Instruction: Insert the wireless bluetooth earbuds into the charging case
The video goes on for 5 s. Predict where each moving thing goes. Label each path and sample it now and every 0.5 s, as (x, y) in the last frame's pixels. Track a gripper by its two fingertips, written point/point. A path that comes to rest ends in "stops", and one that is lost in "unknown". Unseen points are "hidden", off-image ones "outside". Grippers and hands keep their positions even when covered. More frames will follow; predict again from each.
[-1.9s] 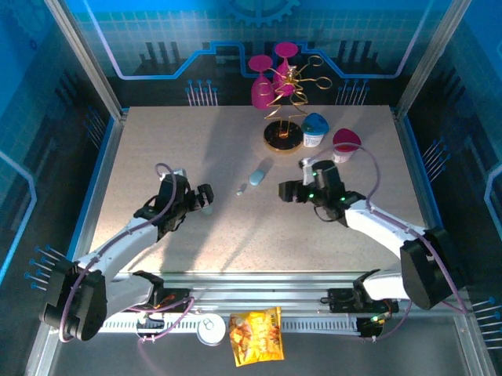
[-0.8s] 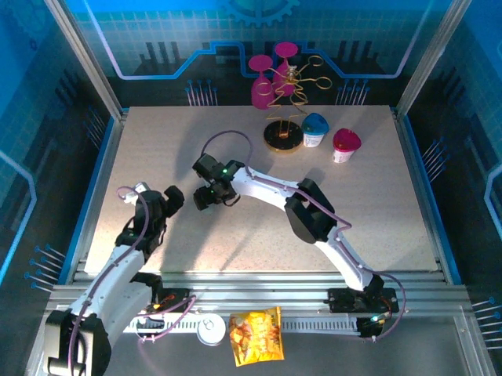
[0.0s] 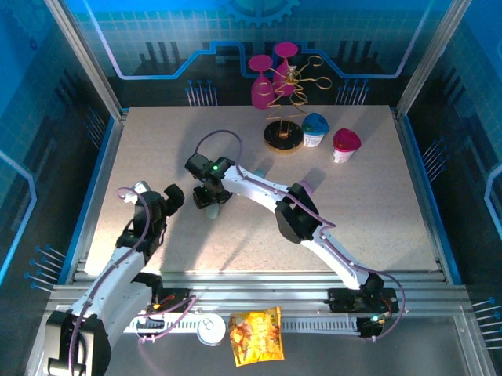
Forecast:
mint green charging case: (212, 210) (216, 209) (217, 210) (218, 212) (222, 210) (238, 196) (254, 182) (263, 174) (263, 173) (262, 172) (260, 184)
robot's left gripper: (152, 206)/(173, 189) (155, 205)/(176, 190) (158, 203)/(178, 188) (159, 202)/(180, 187) (160, 201)/(180, 186) (174, 191)/(196, 183) (228, 180)/(248, 195) (259, 176)/(272, 190) (266, 172)/(271, 177) (262, 175)/(264, 179) (260, 186)/(260, 191)
robot's right gripper: (202, 205)/(213, 201) (202, 209)/(217, 202) (202, 215)/(218, 203) (208, 217)/(216, 210) (209, 218)/(216, 211) (230, 196)/(239, 192) (262, 169)/(270, 170) (260, 165)/(266, 167) (262, 167)/(268, 168) (269, 172)/(283, 166) (271, 199)/(274, 186)

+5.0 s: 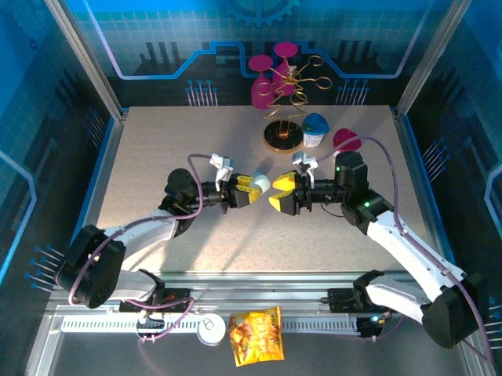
mint green charging case: (260, 184) (261, 186) (260, 186) (240, 173) (257, 189) (270, 201) (272, 200) (272, 199) (272, 199) hidden hidden
robot's left gripper: (260, 186)/(260, 191) (262, 190)/(261, 195) (261, 189)/(260, 194) (262, 183)/(260, 199) (252, 170)/(259, 195) (233, 170)/(250, 189) (220, 168)/(240, 183) (218, 170)/(239, 185) stops
robot's right gripper: (271, 199)/(274, 186) (264, 198)/(265, 191) (263, 196)/(264, 190) (263, 192)/(263, 190) (266, 185)/(268, 182) (277, 186)/(293, 182) (262, 189)/(282, 185) (262, 196)/(281, 192) (262, 200)/(278, 195) (260, 206)/(276, 194) (265, 214)/(276, 204)

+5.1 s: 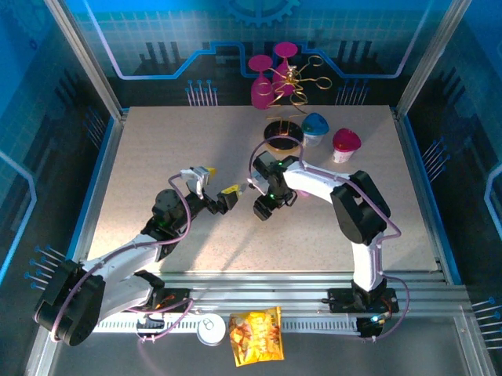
mint green charging case: hidden (269, 204) (271, 203) (273, 202) (274, 202) (273, 195) (269, 179) (266, 171) (265, 170) (266, 171) (268, 174)
robot's left gripper: (216, 171)/(237, 185) (213, 172)/(235, 186) (213, 173)/(235, 187) (213, 172)/(234, 187) (212, 174)/(234, 188) (213, 175)/(234, 189) (237, 179)/(256, 197) (257, 168)/(273, 184) (261, 166)/(272, 177) (263, 169)/(269, 174) (264, 174)/(269, 180)
robot's right gripper: (263, 216)/(276, 204) (259, 204)/(273, 197) (261, 207)/(280, 197) (265, 201)/(287, 193) (268, 198)/(281, 196) (271, 197)/(280, 195) (265, 164)/(273, 163) (262, 160)/(267, 161) (263, 158)/(267, 158) (264, 160)/(274, 160) (275, 165)/(290, 170)

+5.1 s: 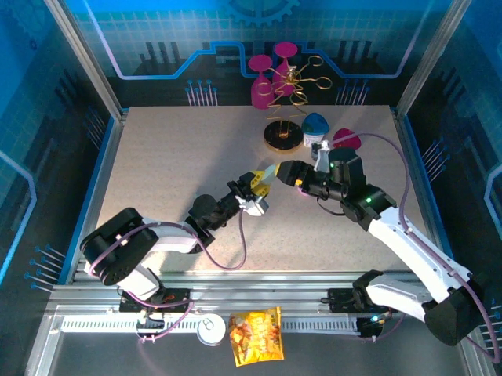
mint green charging case: (268, 175) (272, 179) (275, 179) (277, 168) (275, 166) (272, 167) (271, 168) (271, 168) (268, 172) (266, 175) (263, 175)
robot's left gripper: (265, 174)/(268, 180) (270, 179)/(272, 184) (270, 177)/(276, 189) (263, 170)/(279, 197) (263, 169)/(274, 188) (266, 168)/(274, 180) (268, 167)/(275, 179) (269, 168)/(274, 177) (267, 171)/(270, 180) (264, 176)/(267, 184) (264, 177)/(267, 186)
robot's right gripper: (277, 170)/(291, 176) (275, 179)/(285, 186) (279, 178)/(282, 181) (283, 167)/(285, 169) (279, 167)/(279, 170) (278, 166)/(278, 169) (277, 167)/(277, 170) (276, 167)/(276, 170) (278, 170)/(284, 175) (275, 182)/(287, 176) (274, 179)/(286, 174)

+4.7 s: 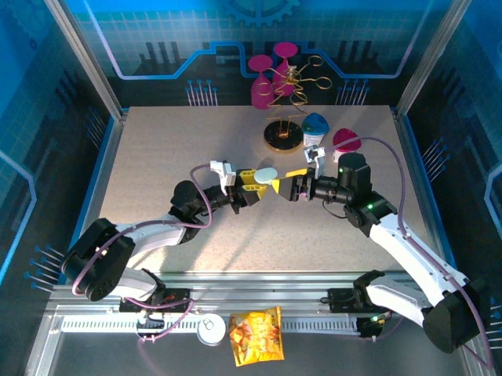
mint green charging case: (266, 175) (261, 175) (256, 174) (246, 170) (231, 161) stops
robot's left gripper: (264, 177)/(267, 185) (265, 181)/(267, 189) (263, 185)/(265, 193) (242, 170)/(245, 178) (231, 165)/(235, 174) stops
robot's right gripper: (275, 182)/(287, 176) (273, 175)/(285, 170) (273, 172)/(286, 166) (273, 172)/(289, 169) (249, 180)/(261, 178) (225, 185)/(236, 179) (230, 197)/(241, 190) (236, 201)/(246, 195) (239, 211)/(249, 206) (234, 202)/(245, 197) (237, 210)/(247, 205)

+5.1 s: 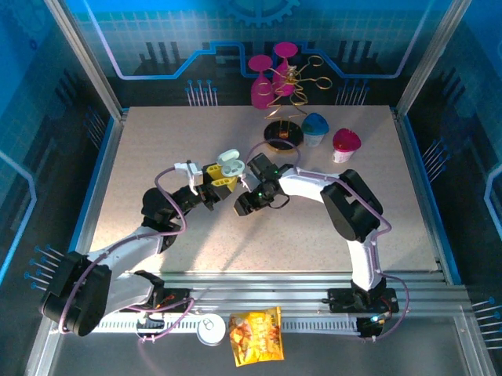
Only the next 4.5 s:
robot's right gripper: (238, 213)/(248, 208) (239, 213)/(250, 208) (244, 220)/(253, 215) (245, 222)/(254, 218) (238, 212)/(246, 208) (245, 221)/(251, 218) (245, 216)/(251, 214) (244, 217)/(249, 215) (246, 217)/(249, 216) (262, 187)/(264, 185)

